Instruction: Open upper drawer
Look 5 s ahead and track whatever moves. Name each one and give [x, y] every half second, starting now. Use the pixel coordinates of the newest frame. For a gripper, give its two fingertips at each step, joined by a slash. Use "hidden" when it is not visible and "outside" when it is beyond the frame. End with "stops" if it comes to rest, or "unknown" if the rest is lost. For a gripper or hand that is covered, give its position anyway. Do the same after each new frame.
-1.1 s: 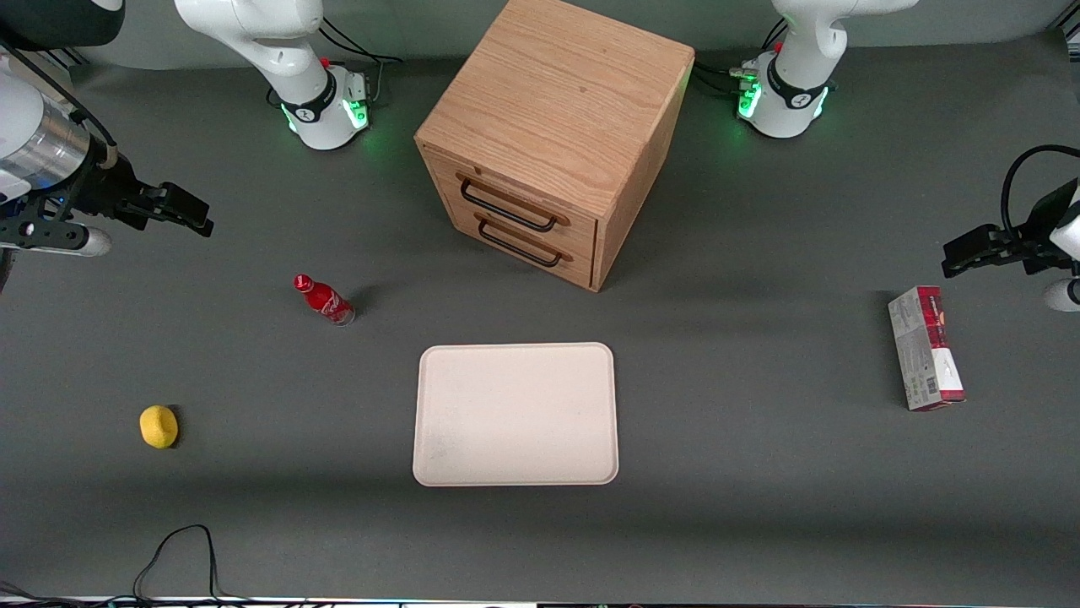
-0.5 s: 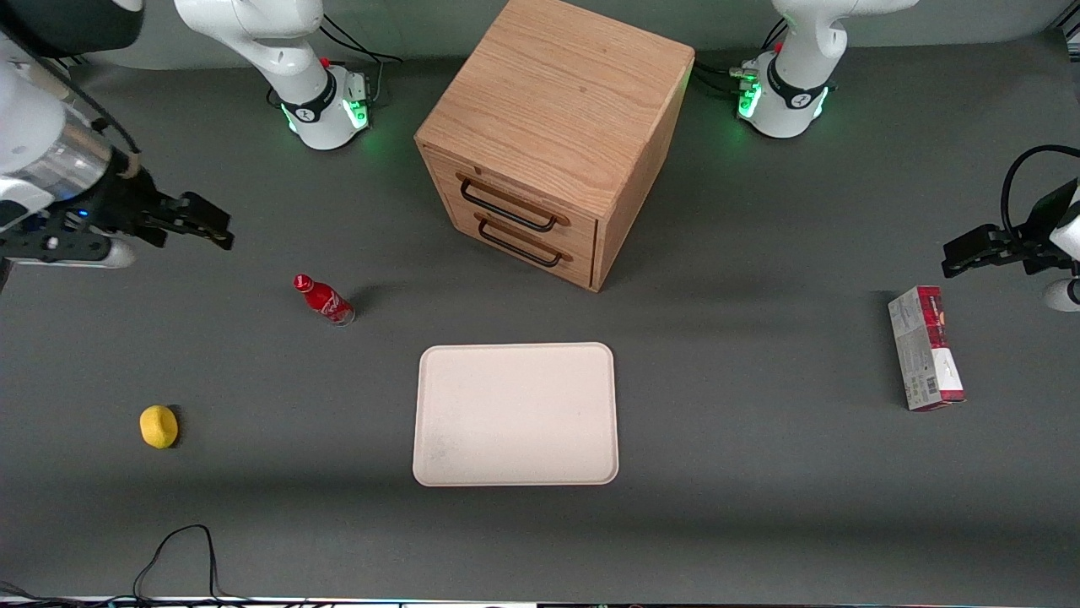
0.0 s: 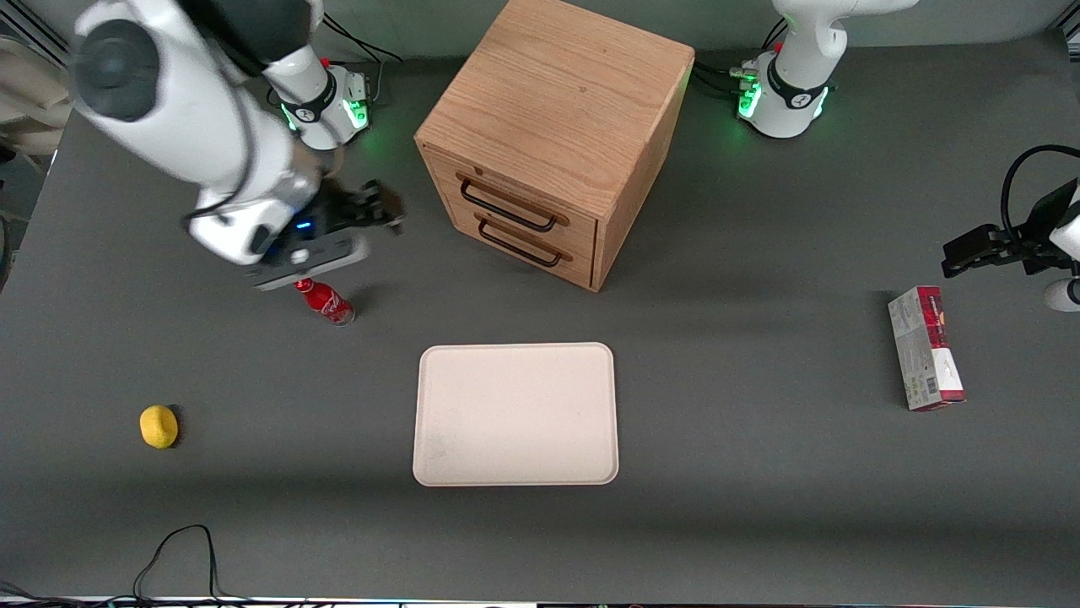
wooden upper drawer with black handle: [550, 140] [550, 140] [550, 140] [550, 140] [550, 140] [524, 184] [497, 228] [481, 255] [474, 265] stops
gripper: [335, 250]/[395, 230] [437, 218]/[478, 172] [475, 239]/[506, 192] [483, 251]/[510, 205] [482, 263]/[507, 217] [456, 307]/[483, 261] [420, 354]/[451, 308] [393, 382]/[427, 337] [368, 401]/[408, 354] [223, 356]/[279, 323] [165, 247]/[225, 237]

